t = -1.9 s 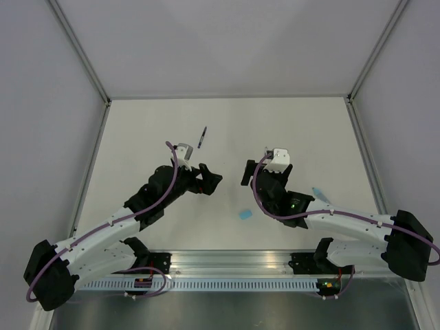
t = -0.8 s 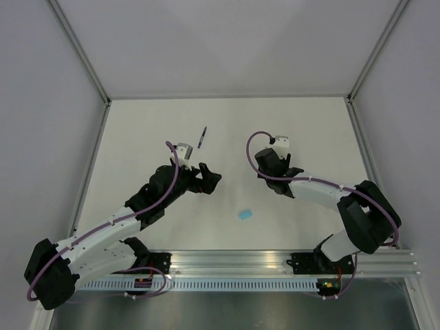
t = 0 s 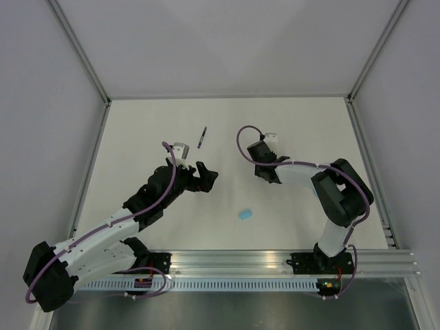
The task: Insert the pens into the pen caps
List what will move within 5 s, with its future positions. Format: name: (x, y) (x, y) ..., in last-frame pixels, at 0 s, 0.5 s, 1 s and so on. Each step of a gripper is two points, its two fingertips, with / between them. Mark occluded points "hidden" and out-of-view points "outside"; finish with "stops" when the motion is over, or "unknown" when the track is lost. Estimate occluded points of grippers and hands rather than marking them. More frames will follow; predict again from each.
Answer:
white marker pen: hidden hidden hidden hidden (210, 178) (209, 180) (209, 183) (210, 184) (222, 176) (249, 160) (249, 162)
robot's left gripper: (197, 168)/(216, 172) (199, 172)/(217, 174) (199, 170)/(213, 169) (200, 170)/(212, 171) (206, 171)/(213, 172) (211, 172)/(212, 173) (215, 177)/(215, 178) (213, 177)/(214, 178) (199, 168)/(212, 168) (161, 189)/(172, 170) (143, 205)/(149, 185)
robot's right gripper: (262, 169)/(267, 169) (259, 174)/(261, 174) (234, 176)/(236, 175) (223, 181)/(224, 180) (216, 190)/(217, 188) (210, 193)/(212, 191) (208, 196)/(210, 193) (206, 196)/(208, 193) (221, 179)/(223, 177) (244, 168)/(246, 168) (244, 170)/(247, 170)

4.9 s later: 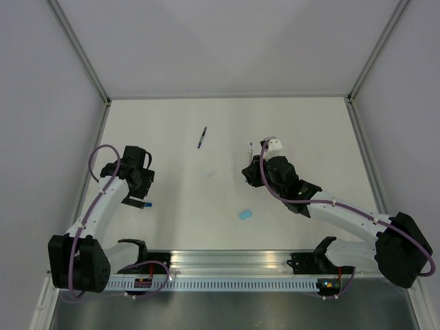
white marker pen: (249, 162) (249, 164) (250, 164) (250, 164) (250, 164) (226, 178) (208, 196) (209, 196) (210, 195) (212, 193) (214, 191)
dark blue marker cap: (148, 204) (148, 204) (148, 204) (148, 204) (147, 206) (178, 163) (190, 166) (197, 170) (203, 175) (206, 174) (209, 173)
robot's left gripper: (144, 203)/(151, 183) (144, 213)/(148, 195) (144, 215)/(148, 199) (145, 216)/(148, 204) (146, 206)/(146, 206) (179, 160)/(179, 160) (192, 166)/(192, 166) (197, 170)/(197, 170) (205, 175)/(205, 175) (212, 176)/(213, 179) (211, 175)/(215, 187)
robot's right gripper: (244, 170)/(247, 170) (244, 171)/(247, 171) (245, 172)/(247, 171) (245, 171)/(247, 171) (244, 172)/(247, 171) (221, 187)/(223, 186) (205, 207)/(207, 204) (203, 206)/(204, 204) (206, 204)/(207, 202) (213, 202)/(214, 200) (211, 199)/(212, 197)

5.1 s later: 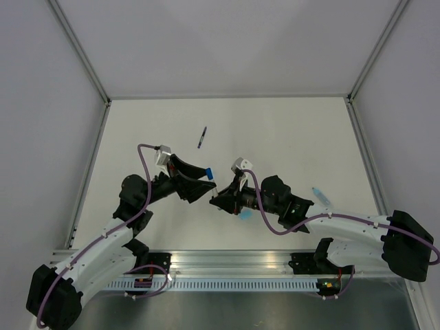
white marker pen: (214, 191) (214, 191) (213, 191) (214, 189) (217, 184) (220, 178) (223, 172) (225, 167) (229, 169) (239, 168) (251, 167)
dark blue marker cap: (209, 173) (208, 173) (208, 174) (209, 173) (210, 168) (211, 163) (214, 157) (217, 153) (223, 153) hidden hidden
robot's left gripper: (210, 171)/(215, 183) (210, 167)/(216, 178) (210, 163)/(215, 172) (217, 171)/(217, 171) (217, 167)/(217, 167) (216, 154)/(216, 154) (220, 149)/(220, 149) (223, 149)/(223, 149) (226, 160)/(228, 162) (223, 176)/(233, 184) (191, 168)/(210, 169)
robot's right gripper: (210, 200)/(212, 198) (210, 201)/(211, 198) (209, 201)/(211, 199) (212, 201)/(214, 199) (218, 193)/(220, 191) (219, 179)/(220, 176) (218, 172)/(220, 169) (220, 167)/(222, 165) (221, 168)/(222, 166) (233, 161)/(236, 160) (249, 159)/(251, 159)

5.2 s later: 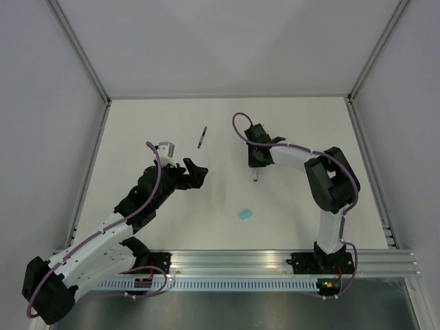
thin dark purple pen: (202, 138) (202, 138) (202, 138) (202, 138) (202, 138) (202, 137) (200, 142) (196, 160) (192, 166) (199, 168) (205, 171)
robot's left gripper: (187, 168)/(206, 169) (186, 168)/(206, 169) (192, 173)/(211, 175) (201, 148)/(221, 150) (186, 141)/(201, 141) (193, 141)/(204, 143) (200, 143)/(200, 143) (194, 167)/(194, 167) (191, 174)/(191, 174) (200, 176)/(200, 176) (204, 177)/(204, 177)
robot's right gripper: (254, 165)/(256, 165) (254, 164)/(261, 164) (256, 157)/(264, 157) (256, 172)/(263, 172) (253, 169)/(260, 169) (252, 169)/(259, 168) (252, 169)/(259, 168) (253, 168)/(259, 168) (248, 170)/(254, 169) (215, 158)/(224, 158) (204, 162)/(212, 162)

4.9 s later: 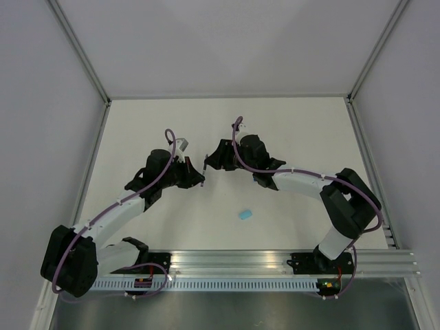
thin dark purple pen: (204, 171) (206, 171) (205, 173) (202, 176) (200, 177) (192, 176) (181, 174) (174, 172) stops
clear pen cap: (212, 174) (212, 174) (212, 174) hidden hidden (212, 174) (212, 174) (213, 174) (216, 174) (220, 175) (227, 176)
robot's left gripper: (204, 178)/(204, 178) (205, 178)/(205, 178) (204, 179)/(209, 180) (208, 178)/(208, 178) (209, 180)/(209, 180) (191, 175)/(191, 175) (181, 172)/(181, 172) (179, 172)/(179, 172) stops
robot's right gripper: (206, 160)/(215, 160) (202, 160)/(206, 160) (200, 162)/(201, 162) (196, 165)/(196, 165) (198, 164)/(206, 163) (219, 155)/(229, 159) (215, 167)/(223, 172) (213, 171)/(220, 176) (210, 173)/(214, 176) (218, 172)/(219, 173) (229, 174)/(232, 175)

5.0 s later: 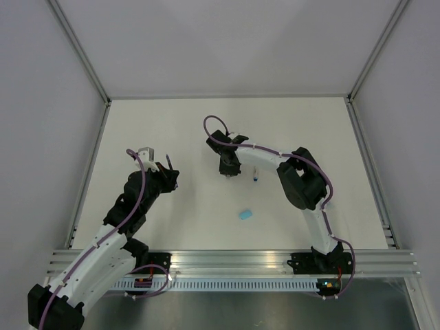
thin dark purple pen: (172, 171) (172, 171) (173, 172) (193, 178) (209, 184) (210, 188) stops
clear pen cap: (228, 176) (228, 175) (228, 175) hidden hidden (223, 153) (215, 153) (212, 162) (212, 167) stops
robot's left gripper: (177, 171)/(177, 171) (177, 172)/(177, 172) (178, 172)/(178, 172) (200, 179)/(200, 179) (217, 188)/(217, 188) (217, 191)/(217, 191) (217, 191)/(217, 191) (217, 190)/(217, 190) (217, 194)/(217, 194) stops
robot's right gripper: (229, 174)/(232, 175) (229, 174)/(234, 174) (230, 173)/(231, 173) (238, 177)/(239, 177) (235, 150)/(236, 150) (222, 153)/(223, 153) (215, 154)/(216, 154) (212, 163)/(212, 163) (212, 169)/(213, 168) stops

